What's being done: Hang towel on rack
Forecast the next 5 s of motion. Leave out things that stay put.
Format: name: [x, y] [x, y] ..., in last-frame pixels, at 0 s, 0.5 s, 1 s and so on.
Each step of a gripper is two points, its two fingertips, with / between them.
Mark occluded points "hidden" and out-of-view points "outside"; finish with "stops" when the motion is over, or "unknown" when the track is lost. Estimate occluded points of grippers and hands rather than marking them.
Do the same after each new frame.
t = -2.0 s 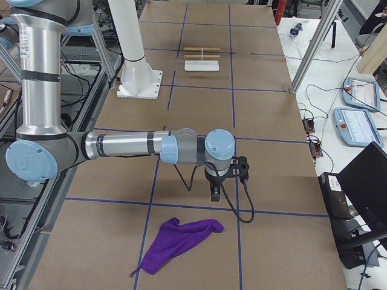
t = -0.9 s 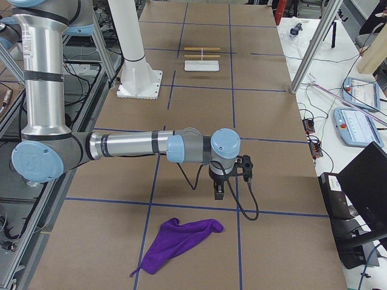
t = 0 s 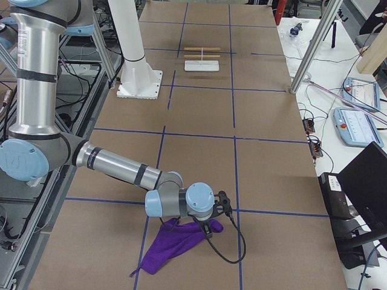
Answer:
purple towel: [175, 241] [175, 241] [175, 241] [175, 241] [176, 241] [178, 241] [182, 240] [190, 236] [199, 231] [218, 196] [238, 150]
robot's right gripper: [199, 210]/[206, 231] [182, 224]/[188, 245] [175, 230]/[181, 250] [173, 234]/[179, 254] [174, 235]/[179, 253] [175, 235]/[180, 250] [178, 234]/[182, 247] [183, 234]/[185, 238] [194, 222]/[194, 224] [221, 187]/[222, 189] [249, 137]/[250, 139]

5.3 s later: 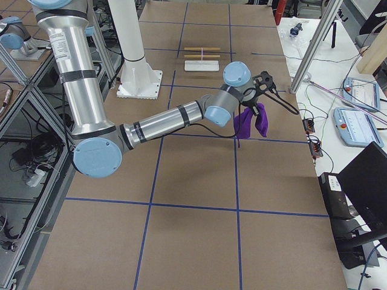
purple towel: [251, 121] [239, 98] [226, 76] [217, 60] [212, 55] [207, 50] [206, 49] stops
robot's left gripper: outside [234, 6]/[232, 8] [234, 21]/[235, 20] [226, 32]/[230, 29] [218, 38]/[224, 34] [210, 45]/[218, 42] [205, 49]/[212, 47] [201, 50]/[209, 48] [201, 50]/[208, 47] [202, 50]/[206, 49] [204, 50]/[204, 50]
robot's right gripper: [254, 107]/[254, 109] [241, 74]/[242, 75] [227, 58]/[228, 59] [211, 48]/[212, 49] [205, 41]/[207, 42] [203, 37]/[204, 38] stops

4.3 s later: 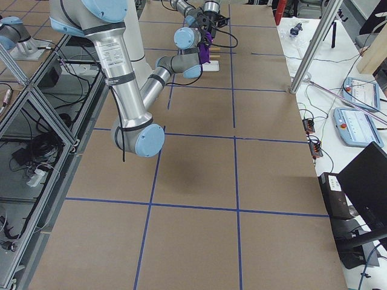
purple towel: [204, 49] [204, 50] [204, 51] [205, 51] [207, 51] [210, 51] [214, 53] [218, 55] [214, 57] [205, 59] [203, 57]
robot's left gripper: [201, 50]/[207, 48] [204, 50]/[204, 50] [204, 49]/[204, 49] [205, 49]/[205, 49] [205, 49]/[205, 49] [206, 45]/[206, 44] [221, 40]/[221, 40] [225, 46]/[225, 46] [220, 47]/[220, 47] [211, 49]/[211, 49] [208, 45]/[208, 45]
robot's right gripper: [202, 36]/[203, 37] [202, 36]/[204, 37] [200, 34]/[205, 38] [193, 31]/[205, 43] [194, 43]/[207, 57] [221, 60]/[231, 76] [241, 86]/[248, 103] [239, 115]/[244, 131] [226, 140]/[229, 157] [211, 155]/[215, 172] [207, 156]/[211, 174]

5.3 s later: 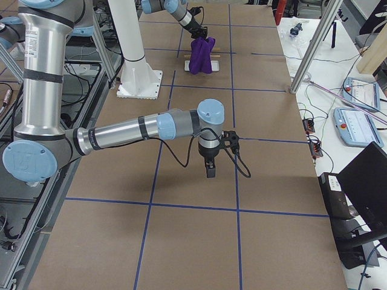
robot's left gripper: [207, 43]/[207, 43] [206, 38]/[206, 38] [206, 36]/[206, 36] [201, 38]/[206, 38] [201, 34]/[210, 38] [209, 28]/[215, 35] [219, 19]/[221, 26] [228, 6]/[227, 13] outside/[224, 4] outside/[218, 1] outside/[216, 2]
robot's right gripper: [206, 158]/[210, 176] [206, 160]/[208, 179] [206, 162]/[209, 181] [206, 163]/[209, 182] [209, 162]/[212, 181] [209, 165]/[212, 184] [209, 171]/[210, 191] [210, 177]/[212, 199] stops

